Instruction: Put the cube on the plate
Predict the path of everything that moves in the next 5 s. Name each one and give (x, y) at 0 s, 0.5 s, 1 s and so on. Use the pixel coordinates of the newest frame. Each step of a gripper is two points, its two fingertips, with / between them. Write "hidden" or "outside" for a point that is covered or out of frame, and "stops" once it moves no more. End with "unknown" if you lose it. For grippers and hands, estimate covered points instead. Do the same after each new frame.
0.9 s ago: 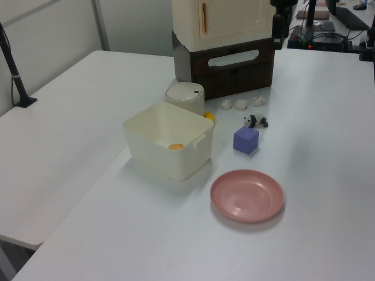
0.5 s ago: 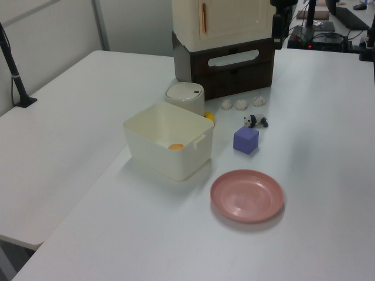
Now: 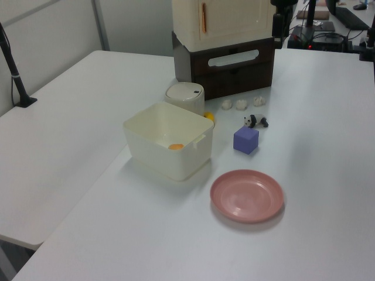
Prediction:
purple cube: (246, 140) (246, 140) (246, 140) (246, 140) (246, 140) (246, 140) (246, 140) (246, 139) (248, 141) (250, 147) (246, 180)
black robot gripper: (278, 49)/(286, 37) (278, 49)/(286, 37) (277, 53)/(285, 41) (275, 59)/(283, 47) (263, 73)/(275, 62) (242, 111)/(256, 98) (238, 137)/(253, 125) (243, 148)/(251, 135) (247, 150)/(253, 137) (249, 158)/(255, 143) (244, 186)/(252, 169)

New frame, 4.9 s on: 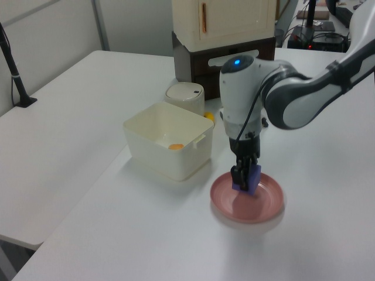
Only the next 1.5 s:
purple cube: (247, 179) (241, 185) stops
black robot gripper: (244, 190)/(252, 174) (240, 168)/(254, 147) (260, 74)/(271, 60) (268, 58)/(279, 47)

